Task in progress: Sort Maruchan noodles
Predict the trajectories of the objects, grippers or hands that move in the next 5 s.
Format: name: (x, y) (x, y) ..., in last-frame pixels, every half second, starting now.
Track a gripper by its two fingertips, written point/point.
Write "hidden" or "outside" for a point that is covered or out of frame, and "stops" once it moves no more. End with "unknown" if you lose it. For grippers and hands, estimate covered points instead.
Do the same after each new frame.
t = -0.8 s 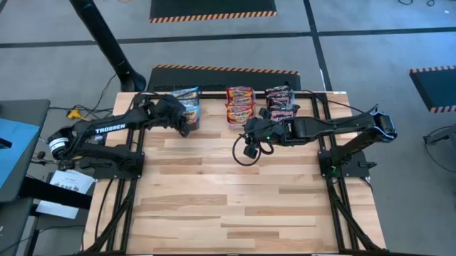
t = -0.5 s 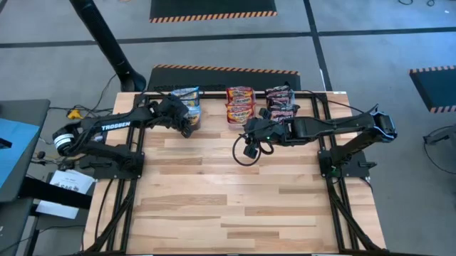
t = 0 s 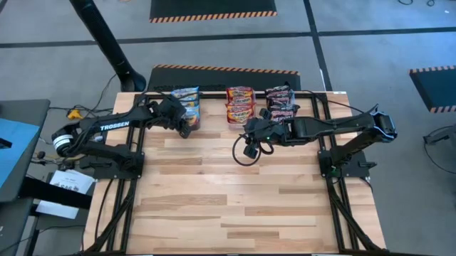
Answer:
robot's left gripper: (184, 125)/(185, 126) (185, 124)/(186, 125) (185, 116)/(187, 118) (178, 110)/(179, 112) (177, 129)/(177, 131) (177, 142)/(177, 144) (177, 145)/(177, 147) (180, 145)/(179, 147) stops
robot's right gripper: (239, 135)/(243, 126) (239, 136)/(243, 127) (239, 136)/(243, 127) (238, 134)/(242, 126) (237, 132)/(241, 123) (236, 131)/(240, 122) (236, 130)/(240, 121) (260, 121)/(263, 112) (286, 129)/(289, 120) (286, 141)/(288, 133) (283, 148)/(284, 140)

